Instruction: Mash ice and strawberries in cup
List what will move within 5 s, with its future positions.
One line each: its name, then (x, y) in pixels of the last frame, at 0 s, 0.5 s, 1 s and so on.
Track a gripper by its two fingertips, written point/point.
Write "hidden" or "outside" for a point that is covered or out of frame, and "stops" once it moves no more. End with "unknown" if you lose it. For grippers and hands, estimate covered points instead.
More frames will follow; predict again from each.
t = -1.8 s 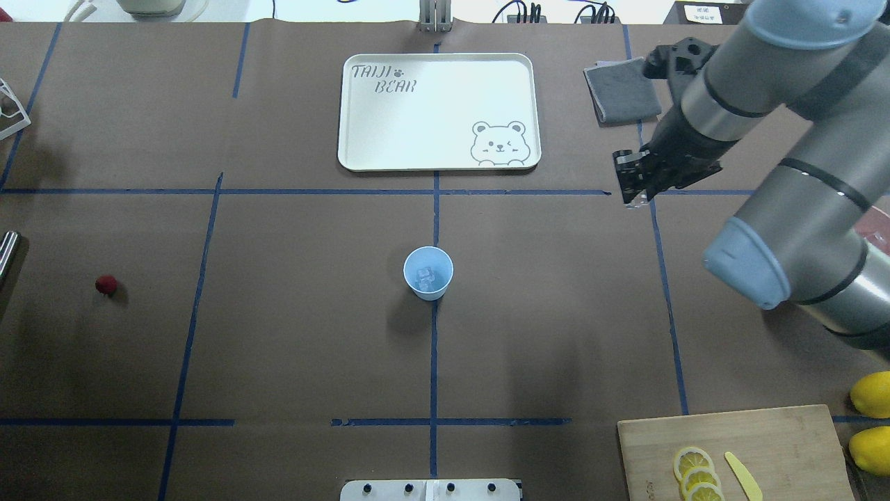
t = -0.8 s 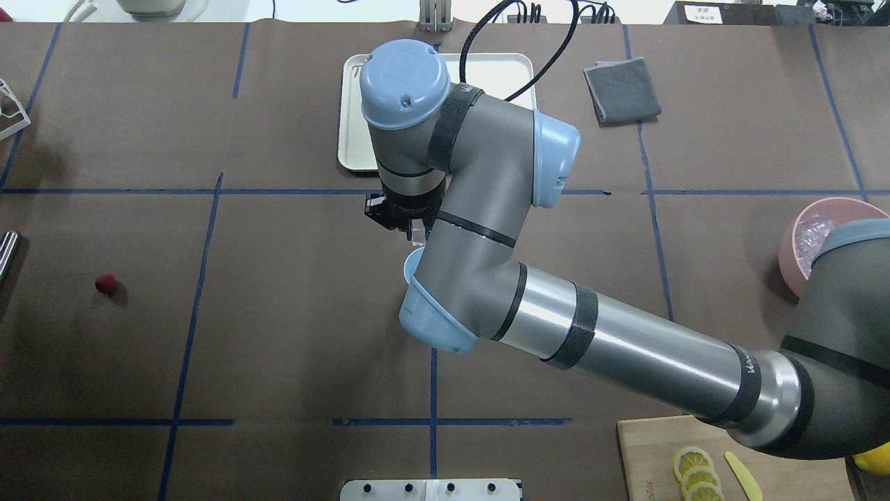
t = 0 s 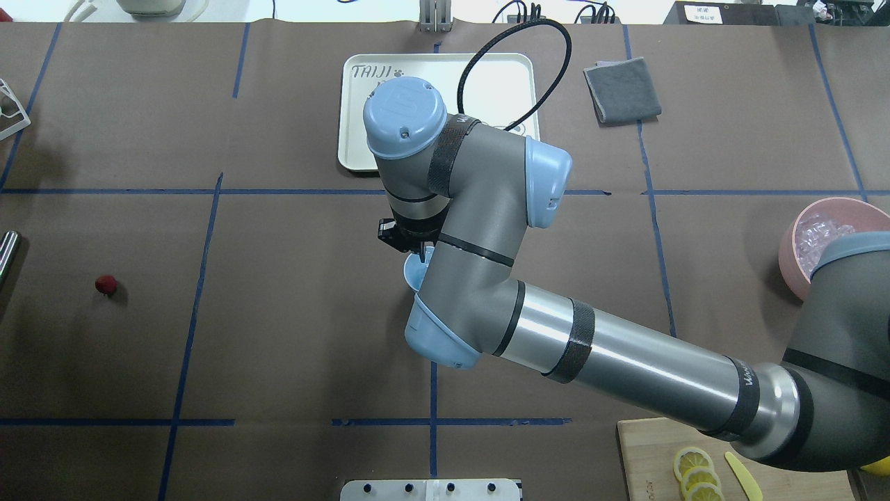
clear ice cube: (426, 253) (427, 257) hidden hidden (431, 274) stops
robot's left gripper: outside outside outside outside outside outside outside/(53, 220) (56, 266)/(110, 263) (71, 280)/(123, 278) (79, 280)/(129, 277) (87, 279)/(130, 277)
robot's right gripper: (426, 257)/(439, 257) (427, 261)/(441, 261) (418, 264)/(446, 264) (401, 261)/(457, 261) (413, 229)/(473, 231) (551, 165)/(614, 166) (713, 142)/(772, 135) (801, 141)/(854, 131) (821, 149)/(874, 139) stops

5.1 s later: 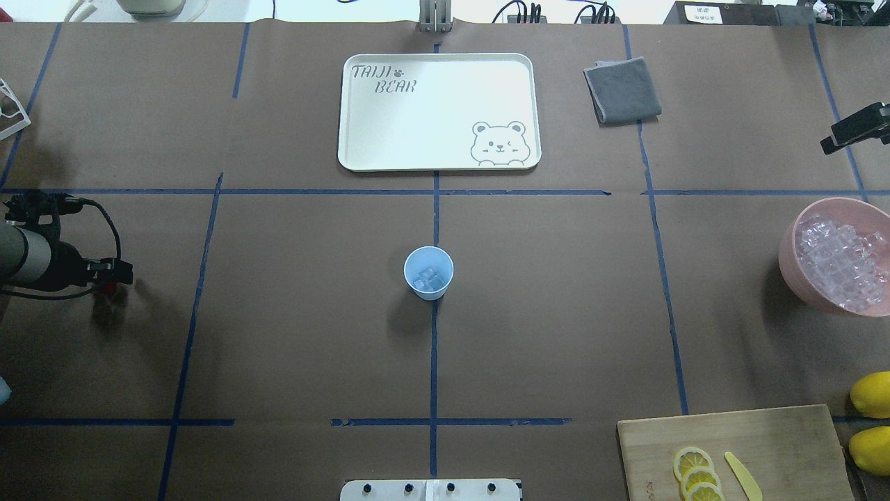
red strawberry: (106, 284) (106, 284) (99, 279) (91, 273) (115, 245) (214, 198) (332, 213) (395, 232) (420, 247) (426, 262) (425, 268)
robot's left gripper: (87, 279)/(130, 277) (88, 281)/(127, 279) (95, 280)/(120, 279) (92, 277)/(109, 276) (112, 241)/(129, 238) (204, 191)/(223, 187) (332, 216)/(351, 208) (402, 234)/(420, 227) (412, 252)/(430, 246) (414, 254)/(433, 248) (400, 257)/(444, 242)
robot's right gripper: (825, 148)/(879, 138) (826, 149)/(880, 140) (827, 151)/(881, 142) (838, 156)/outside outside outside outside stops

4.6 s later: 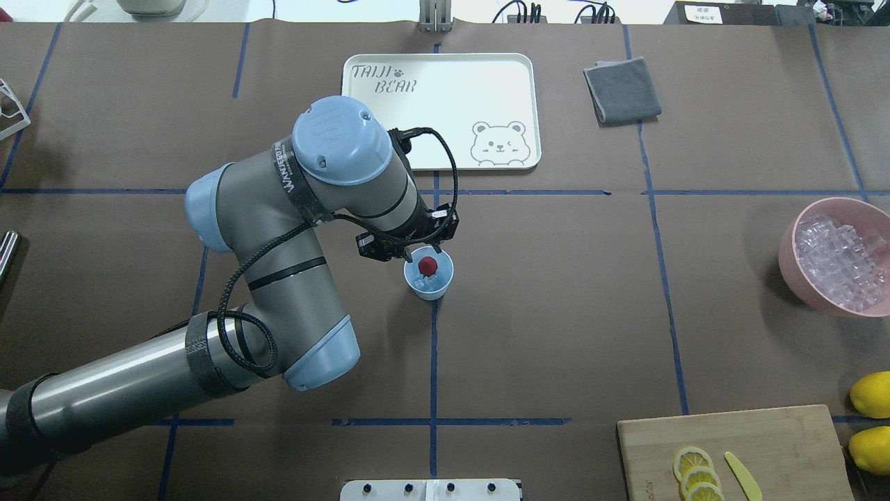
robot's left gripper: (412, 255)/(434, 247) (394, 257)/(448, 239) (337, 245)/(393, 233) (186, 201)/(244, 203) outside/(53, 203) outside/(4, 227) outside outside/(3, 240) outside/(19, 257) outside/(20, 263) outside/(26, 268)

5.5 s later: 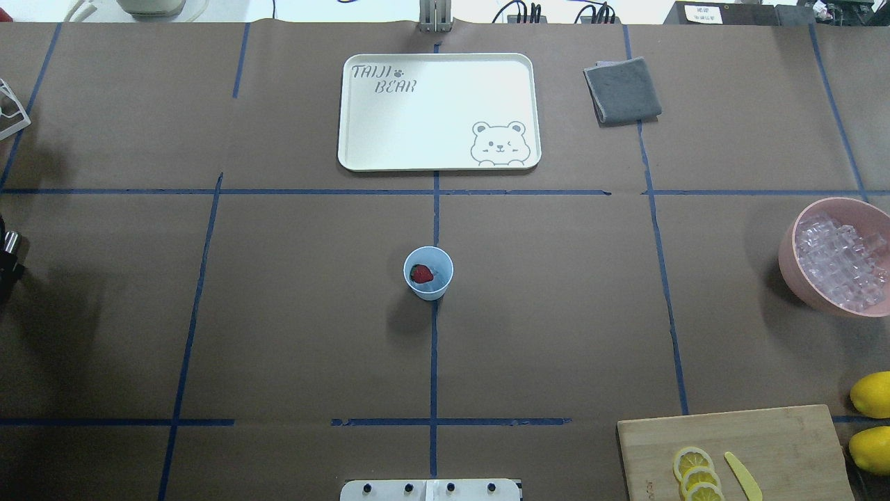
steel muddler with black tip: (4, 259) (2, 251) (1, 225) (32, 186) (117, 162) (240, 176) (328, 175) (338, 182) (348, 209) (367, 222) (385, 213)
robot's left gripper: outside/(22, 271) outside/(9, 267) outside/(3, 239) (19, 162)/(35, 167) (134, 135)/(149, 142) (272, 165)/(287, 173) (326, 146)/(342, 152) (329, 150)/(348, 155) (335, 186)/(357, 192) (365, 202)/(385, 210) (381, 182)/(398, 191)

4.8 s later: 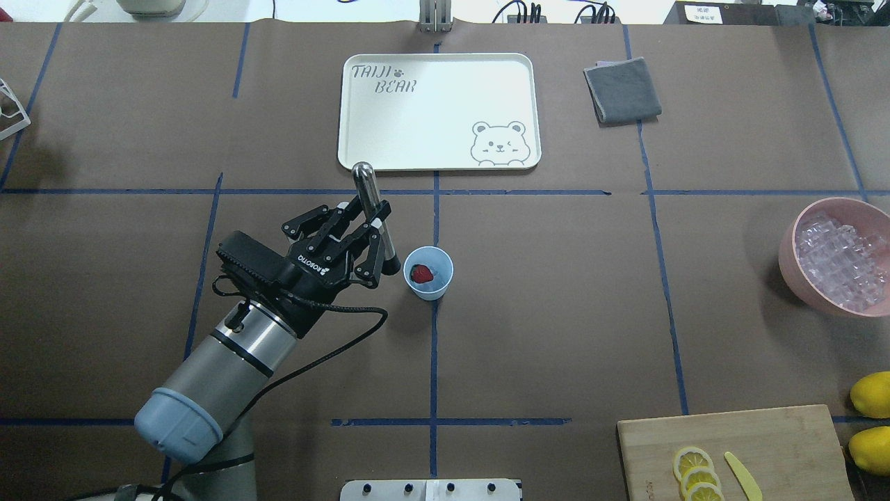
steel muddler with black tip: (377, 218) (395, 206) (403, 207) (410, 210) (418, 217) (422, 224) (422, 228) (422, 230) stops
robot's left gripper: (371, 193)/(389, 202) (390, 179)/(407, 188) (403, 179)/(420, 187) (406, 182)/(422, 191) (412, 191)/(428, 199) (417, 201)/(433, 209) (416, 203)/(433, 211) (415, 205)/(431, 214) (419, 208)/(435, 216) stops

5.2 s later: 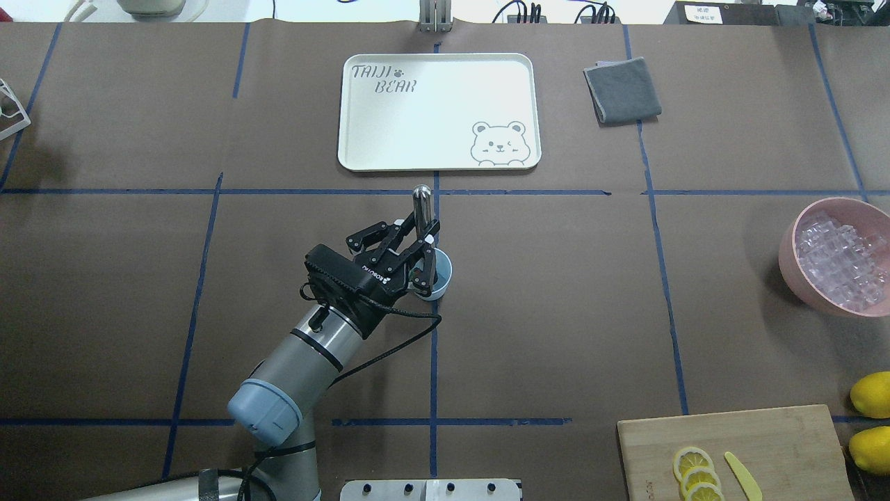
steel muddler with black tip: (426, 235) (424, 206) (423, 177) (408, 152) (337, 146) (264, 152) (182, 194) (100, 237) (26, 274) (1, 270) (0, 245)
robot's left gripper: (421, 212)/(437, 221) (424, 202)/(440, 211) (424, 164)/(443, 173) (405, 115)/(424, 122) (328, 96)/(343, 97) (255, 124)/(267, 122) (146, 167)/(159, 163) (76, 212)/(91, 208) (29, 254)/(44, 254) outside/(14, 275) outside

